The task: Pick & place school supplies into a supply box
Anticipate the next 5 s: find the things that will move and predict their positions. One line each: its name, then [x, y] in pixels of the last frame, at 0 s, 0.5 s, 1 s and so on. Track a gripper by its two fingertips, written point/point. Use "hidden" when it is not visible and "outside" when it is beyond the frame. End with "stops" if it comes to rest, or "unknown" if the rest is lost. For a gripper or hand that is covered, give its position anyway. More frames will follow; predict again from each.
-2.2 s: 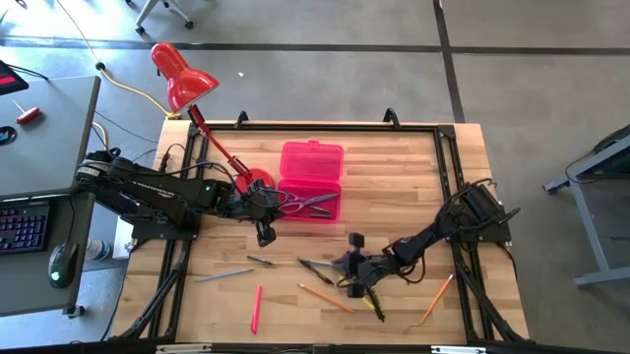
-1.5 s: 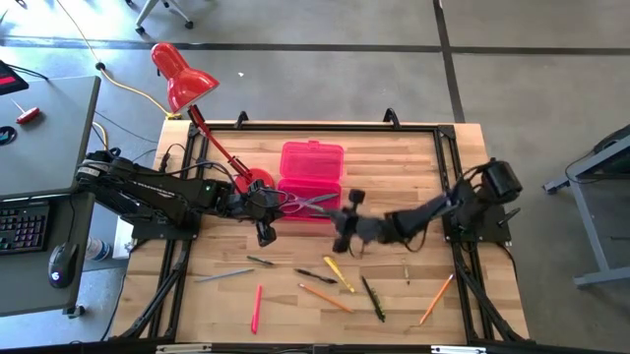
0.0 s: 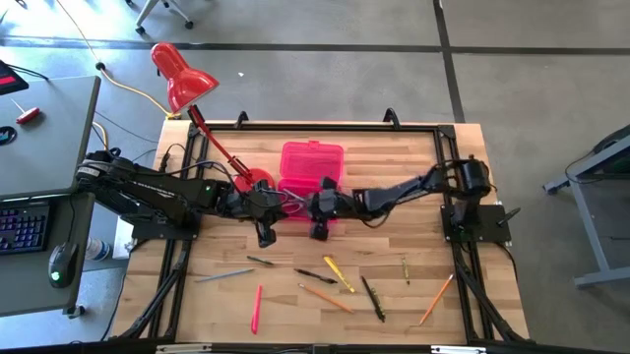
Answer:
black pen: [316, 275] [316, 275] [315, 275] [315, 275] [315, 260] [307, 203] stops
robot's left gripper: [288, 214]/[288, 216] [288, 215]/[288, 217] [288, 215]/[289, 217] [288, 215]/[289, 217] [288, 218]/[288, 220] [287, 223]/[287, 225] [259, 241]/[259, 243] [252, 259]/[251, 261] [251, 257]/[250, 259] [255, 253]/[255, 255] [260, 254]/[259, 260]
robot's right gripper: [303, 212]/[304, 206] [311, 265]/[312, 259] [303, 273]/[304, 266] [304, 271]/[304, 266] [299, 246]/[299, 244] [299, 202]/[299, 200] [297, 199]/[298, 195] [296, 209]/[296, 204] [299, 222]/[299, 217] stops

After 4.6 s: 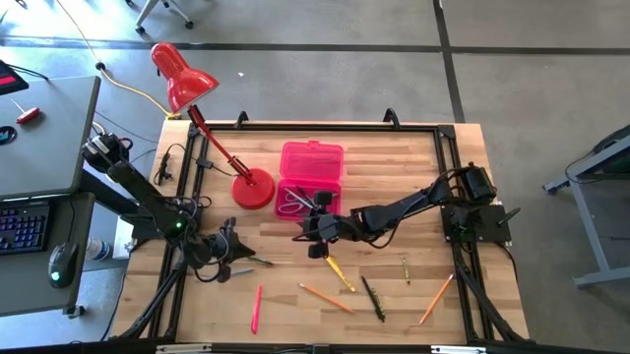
robot's left gripper: [255, 254]/[255, 255] [260, 251]/[259, 260] [271, 253]/[268, 263] [272, 259]/[269, 269] [272, 259]/[271, 263] [281, 254]/[280, 255] [307, 229]/[307, 230] [312, 203]/[312, 207] [313, 200]/[314, 206] [331, 190]/[331, 197] [332, 189]/[332, 196]
robot's right gripper: [298, 221]/[299, 217] [298, 222]/[299, 217] [298, 222]/[298, 217] [298, 222]/[298, 217] [298, 222]/[298, 218] [298, 222]/[298, 218] [314, 212]/[316, 207] [334, 244]/[335, 239] [361, 255]/[362, 251] [403, 267]/[407, 264] [405, 268]/[408, 266]

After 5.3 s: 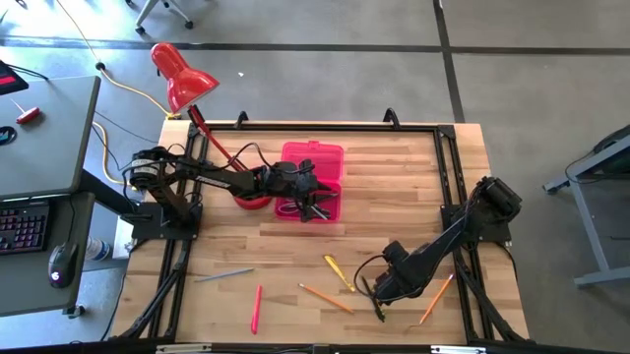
blue-gray pencil: [224, 275] [224, 275] [224, 275] [224, 275] [224, 275] [224, 275] [224, 275] hidden hidden [273, 239] [275, 239]
robot's left gripper: [332, 189]/[332, 196] [333, 188]/[333, 196] [338, 190]/[337, 197] [321, 188]/[318, 197] [283, 195]/[280, 203] [235, 245]/[233, 251] [242, 268]/[241, 275] [247, 266]/[247, 273] [260, 257]/[260, 258] [290, 242]/[290, 243] [298, 234]/[298, 240]
robot's right gripper: [406, 269]/[409, 266] [406, 270]/[409, 268] [399, 262]/[399, 262] [355, 223]/[355, 223] [314, 200]/[314, 200] [316, 207]/[317, 205] [314, 208]/[316, 202] [310, 204]/[312, 198] [304, 210]/[306, 204] [300, 232]/[301, 225] [304, 237]/[305, 230]

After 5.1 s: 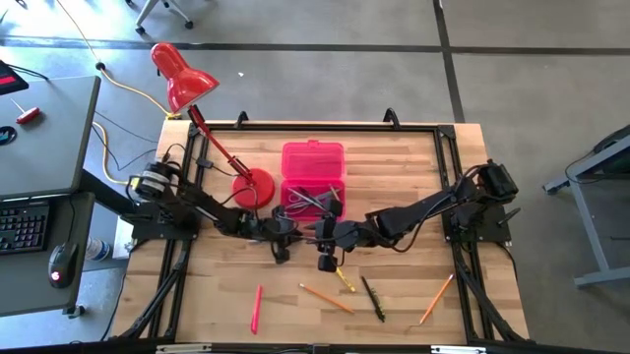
blue-gray pencil: [276, 239] [276, 239] [276, 239] [276, 239] hidden hidden [281, 235] [300, 223] hidden hidden hidden
robot's left gripper: [298, 234]/[299, 240] [295, 239]/[295, 244] [296, 238]/[296, 243] [290, 248]/[291, 253] [288, 245]/[289, 250] [292, 238]/[293, 242] [303, 238]/[304, 239] [319, 209]/[319, 209] [335, 191]/[336, 192] [346, 191]/[347, 194] [346, 190]/[347, 194]
robot's right gripper: [305, 238]/[306, 230] [307, 238]/[308, 231] [308, 238]/[309, 231] [307, 238]/[308, 230] [304, 238]/[305, 230] [302, 237]/[302, 229] [302, 237]/[302, 229] [308, 244]/[308, 235] [347, 231]/[349, 223] stops

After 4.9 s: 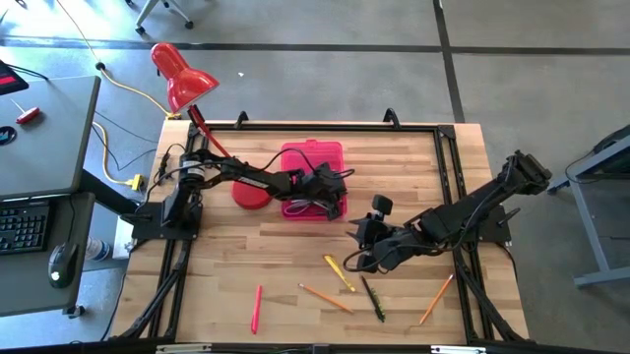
yellow pen: [340, 273] [340, 273] [340, 273] [340, 273] [340, 271] [340, 264] [336, 254] [327, 205] [316, 215] stops
orange pencil: [326, 298] [326, 298] [326, 298] [326, 298] [326, 298] [324, 301] [320, 310] stops
robot's left gripper: [346, 190]/[347, 194] [346, 186]/[348, 196] [324, 171]/[325, 180] [292, 172]/[293, 181] [291, 174]/[293, 183] stops
robot's right gripper: [348, 232]/[351, 224] [348, 232]/[351, 224] [346, 241]/[348, 233] [337, 274]/[339, 267] [337, 269]/[340, 263] [337, 263]/[339, 260] [326, 250]/[327, 249] [318, 202]/[318, 201] [311, 205]/[311, 198] [322, 273]/[317, 267] [329, 301]/[323, 297]

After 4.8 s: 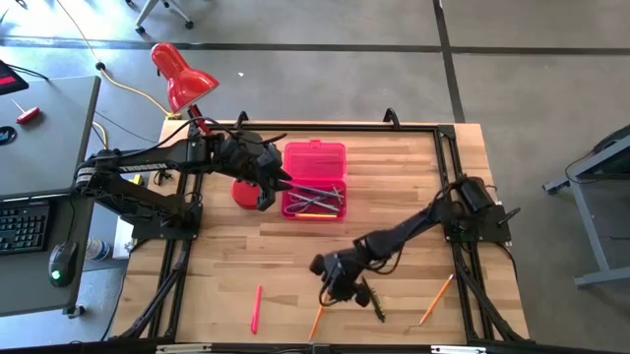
orange pencil: [321, 310] [321, 310] [317, 308] [321, 242] [317, 200] [315, 199] stops
robot's left gripper: [291, 179]/[292, 188] [292, 178]/[293, 187] [292, 178]/[293, 187] [292, 178]/[293, 187] [291, 178]/[292, 187] [291, 179]/[292, 188] [273, 199]/[276, 207] [239, 244]/[244, 251] [238, 295]/[244, 299] [255, 291]/[261, 295] [252, 290]/[256, 293]
robot's right gripper: [328, 298]/[322, 294] [326, 304]/[320, 300] [324, 302]/[323, 301] [314, 245]/[314, 245] [319, 197]/[319, 197] [318, 200]/[319, 196] [319, 227]/[318, 221] [332, 242]/[331, 236] stops

